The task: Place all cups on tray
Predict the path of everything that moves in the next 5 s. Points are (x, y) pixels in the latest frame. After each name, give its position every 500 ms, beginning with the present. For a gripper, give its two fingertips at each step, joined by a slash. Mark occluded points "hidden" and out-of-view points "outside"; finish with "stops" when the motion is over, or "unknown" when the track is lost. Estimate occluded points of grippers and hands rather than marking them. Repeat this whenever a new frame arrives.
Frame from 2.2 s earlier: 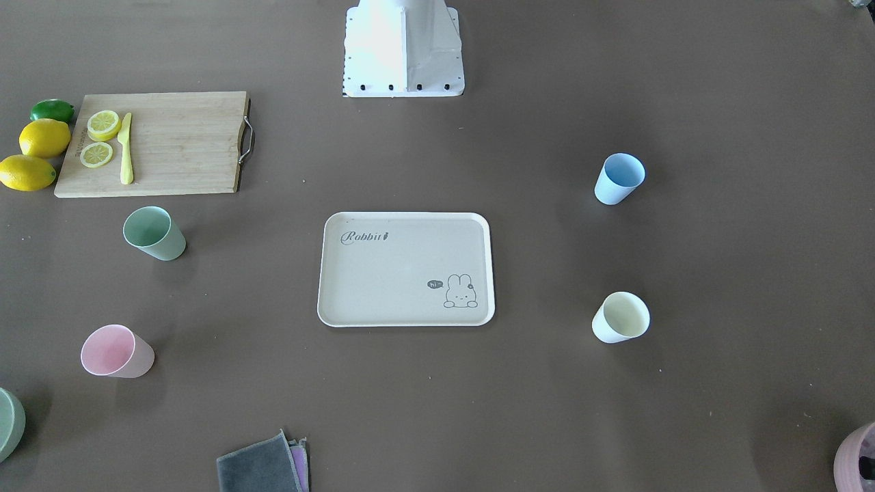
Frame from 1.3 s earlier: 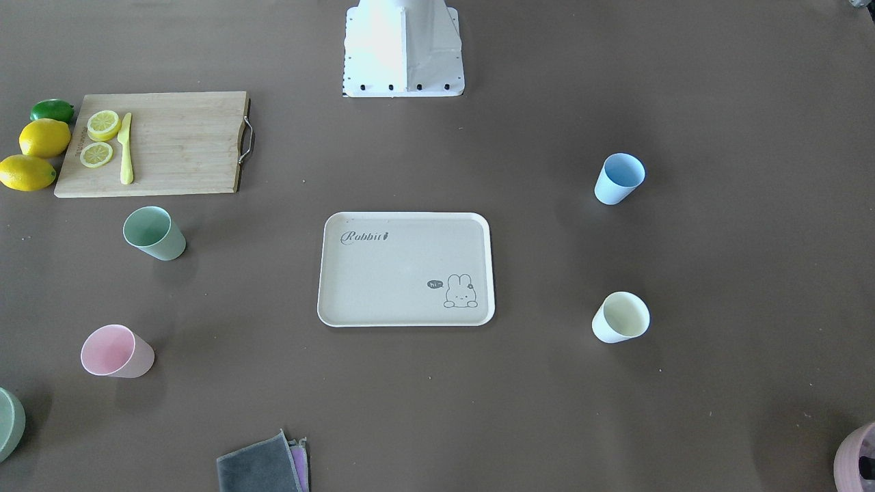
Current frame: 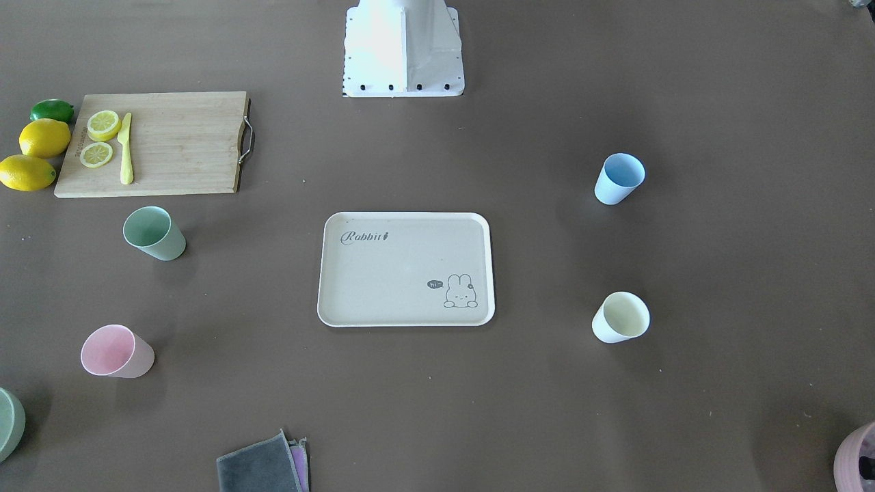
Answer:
green cup: (155, 234) (155, 234) (155, 234) (155, 234) (155, 234) (160, 236) (168, 238) (175, 241) (250, 243) (330, 242) (353, 236)
robot's left gripper: outside outside outside outside/(872, 190) outside/(860, 195) outside/(859, 195) outside/(858, 196) (871, 215)/(818, 208) (737, 214)/(690, 213) (674, 196)/(633, 193) (663, 180)/(623, 176)
robot's right gripper: outside outside outside (83, 192)/(37, 221) (135, 207)/(91, 235) (146, 223)/(103, 249) (146, 238)/(124, 247) (149, 245)/(148, 246) (234, 256)/(233, 256) (316, 247)/(314, 247) (335, 240)/(333, 241)

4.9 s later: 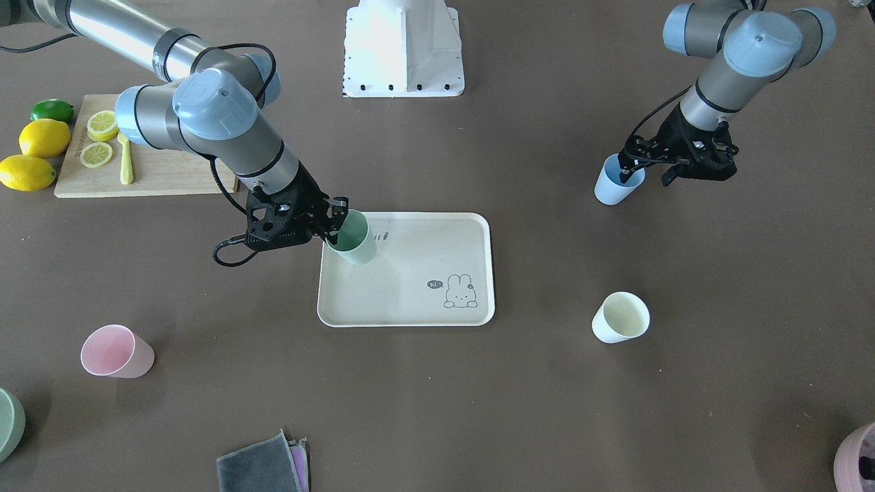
blue cup: (619, 179) (619, 179) (605, 181) (575, 189) (523, 210) (471, 232) (453, 240) stops
pink cup: (118, 351) (118, 351) (118, 351) (118, 351) (118, 351) (118, 351) (129, 350) (146, 348) (164, 347) (220, 329) (282, 307)
cream cup: (621, 317) (621, 317) (621, 317) (621, 317) (621, 317) (621, 317) (621, 317) (621, 317) (621, 317) (621, 317) (599, 314)
robot's left gripper: (663, 182)/(624, 179) (658, 177)/(622, 173) (637, 180)/(628, 180) (591, 188)/(590, 188) (518, 213)/(516, 213) (475, 234)/(474, 234) (473, 238)/(455, 237) (544, 252)/(493, 248) (694, 308)/(637, 305) (693, 321)/(643, 319) (667, 318)/(635, 316)
robot's right gripper: (333, 241)/(332, 241) (337, 240)/(336, 240) (346, 242)/(331, 245) (321, 238)/(271, 245) (180, 284)/(123, 292) (108, 339)/(48, 343) (101, 355)/(47, 355) (111, 350)/(66, 349) (120, 346)/(118, 346) (211, 330)/(208, 330) (307, 287)/(305, 287)

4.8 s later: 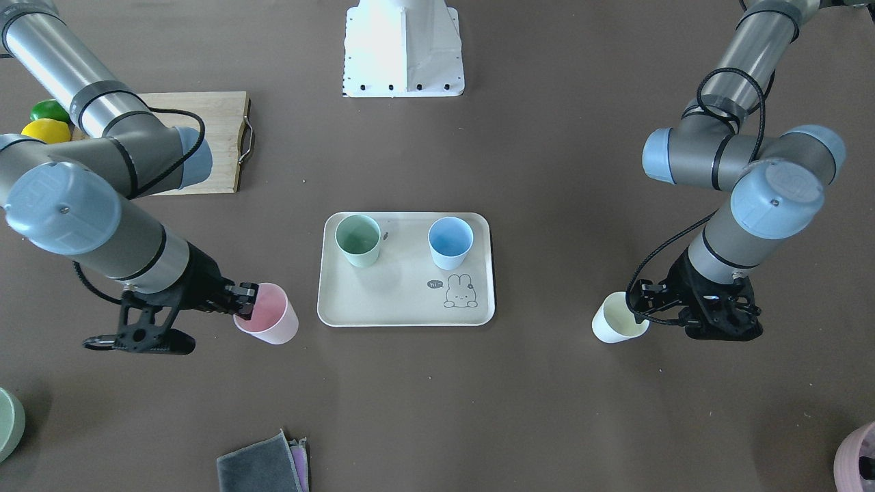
pink cup: (267, 313) (300, 299) (334, 285) (351, 277) stops
cream cup: (621, 317) (574, 309) (527, 302) (480, 293) (450, 286) stops
robot's left gripper: (679, 318)/(633, 316) (633, 317)/(630, 317) (554, 301)/(553, 301) (473, 281)/(470, 281) (556, 287)/(509, 285) (754, 292)/(699, 283) outside/(849, 252) outside outside outside outside
robot's right gripper: (272, 304)/(270, 304) (326, 276)/(324, 277) (341, 275)/(319, 276) (306, 286)/(254, 288) (202, 287)/(149, 292) (86, 265)/(31, 273) (4, 251)/outside outside stops

